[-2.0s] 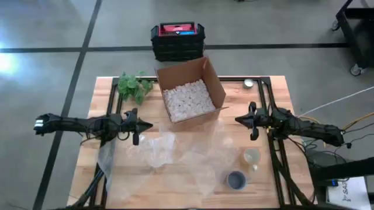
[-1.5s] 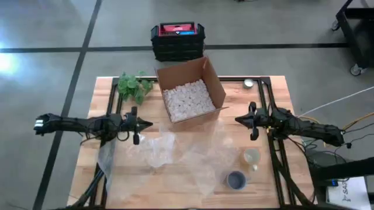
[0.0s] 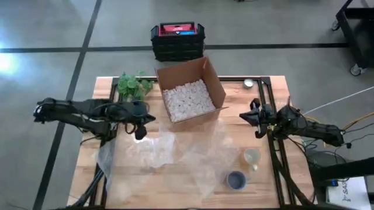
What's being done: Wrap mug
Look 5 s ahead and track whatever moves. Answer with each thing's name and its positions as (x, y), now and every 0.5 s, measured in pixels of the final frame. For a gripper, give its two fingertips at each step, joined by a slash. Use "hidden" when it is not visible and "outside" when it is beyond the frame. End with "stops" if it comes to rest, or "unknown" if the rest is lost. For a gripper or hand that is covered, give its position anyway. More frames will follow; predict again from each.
cardboard box: (191, 93) (191, 93) (191, 93) (191, 93) (191, 93) (191, 93) (189, 92) (182, 87) stops
left gripper: (155, 118)/(155, 120) (158, 138)/(157, 140) (154, 145)/(151, 151) (151, 144)/(146, 154) (149, 138)/(145, 149) (147, 132)/(144, 140) (153, 131)/(153, 133) (156, 128)/(156, 130) (158, 131)/(157, 133) (153, 144)/(152, 148) (156, 151)/(158, 160)
right gripper: (239, 114)/(239, 116) (231, 129)/(232, 131) (227, 136)/(227, 137) (225, 135)/(226, 137) (224, 134)/(225, 136) (220, 134)/(221, 136) (200, 133)/(200, 135) (180, 124)/(180, 126) (192, 130)/(192, 132) (217, 145)/(218, 146) (218, 147)/(219, 149)

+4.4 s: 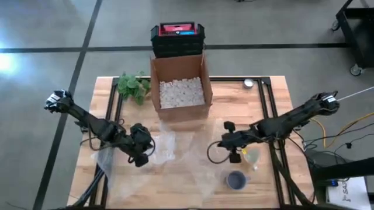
bubble wrap sheet: (137, 160) (137, 160) (137, 160) (138, 159) (139, 159) (140, 158) (142, 157) (147, 156) (151, 155) stops
left gripper: (152, 142)/(151, 145) (155, 150)/(157, 157) (155, 150)/(157, 155) (160, 146)/(161, 149) (163, 142)/(164, 145) (161, 141)/(162, 144) (156, 141)/(158, 144) (153, 146)/(154, 149) (150, 153)/(151, 156) (144, 159)/(146, 162) (146, 159)/(147, 162)
right gripper: (217, 144)/(218, 146) (218, 147)/(218, 148) (218, 144)/(218, 146) (204, 146)/(205, 148) (190, 144)/(190, 149) (180, 134)/(179, 147) (182, 127)/(182, 136) (192, 128)/(192, 133) (202, 131)/(202, 134) (217, 117)/(213, 126) (230, 160)/(233, 170)

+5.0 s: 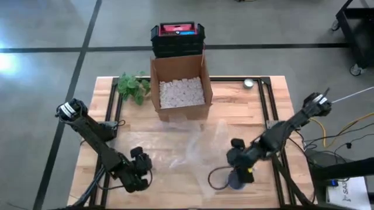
blue mug: (236, 180) (217, 173) (198, 166) (179, 159) (159, 147) (154, 149) (153, 149) (153, 149) (153, 153) stops
right gripper: (230, 160)/(233, 170) (215, 158)/(217, 166) (199, 156)/(201, 162) (183, 153)/(185, 159) (161, 142)/(162, 147) (153, 143)/(154, 148) (151, 141)/(151, 146) (149, 141)/(150, 148) (161, 138)/(162, 148) (186, 166)/(189, 174) (198, 163)/(200, 168)

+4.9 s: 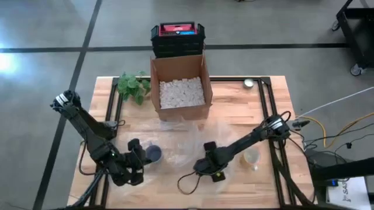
clear plastic sheet: (213, 155) (227, 143) (233, 137) (234, 137) (241, 124) (243, 121) stops
right gripper: (194, 167)/(196, 173) (215, 146)/(216, 148) (217, 139)/(218, 144) (207, 146)/(208, 153) (209, 137)/(210, 141) (212, 124)/(210, 131) (197, 128)/(195, 138) (191, 128)/(190, 131) (200, 146)/(200, 149) (210, 147)/(210, 150) (214, 147)/(214, 151)

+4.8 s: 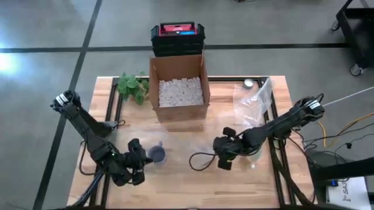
bubble wrap sheet: (159, 152) (160, 151) (160, 151) (159, 151) (154, 151) (147, 151) (143, 149) (141, 149) (141, 149) (143, 150) (144, 151)
left gripper: (153, 159)/(153, 162) (148, 160)/(148, 163) (149, 161)/(148, 164) (149, 162)/(149, 164) (151, 162)/(150, 164) (153, 161)/(153, 166) (156, 162)/(155, 169) (155, 156)/(154, 164) (155, 152)/(155, 158) (157, 154)/(157, 157) (158, 155)/(158, 156)
right gripper: (215, 146)/(214, 149) (212, 147)/(212, 153) (215, 147)/(215, 153) (209, 151)/(209, 155) (194, 154)/(195, 156) (176, 155)/(176, 157) (162, 154)/(162, 157) (156, 154)/(156, 156) (156, 154)/(156, 156) (157, 143)/(158, 149) (157, 138)/(159, 146)

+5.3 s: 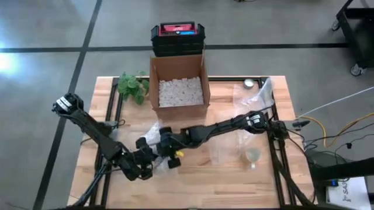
left gripper: (158, 155)/(158, 156) (155, 151)/(155, 154) (152, 146)/(152, 152) (157, 149)/(158, 160) (157, 150)/(158, 159) (153, 150)/(153, 153) (152, 154)/(152, 156) (159, 155)/(159, 157) stops

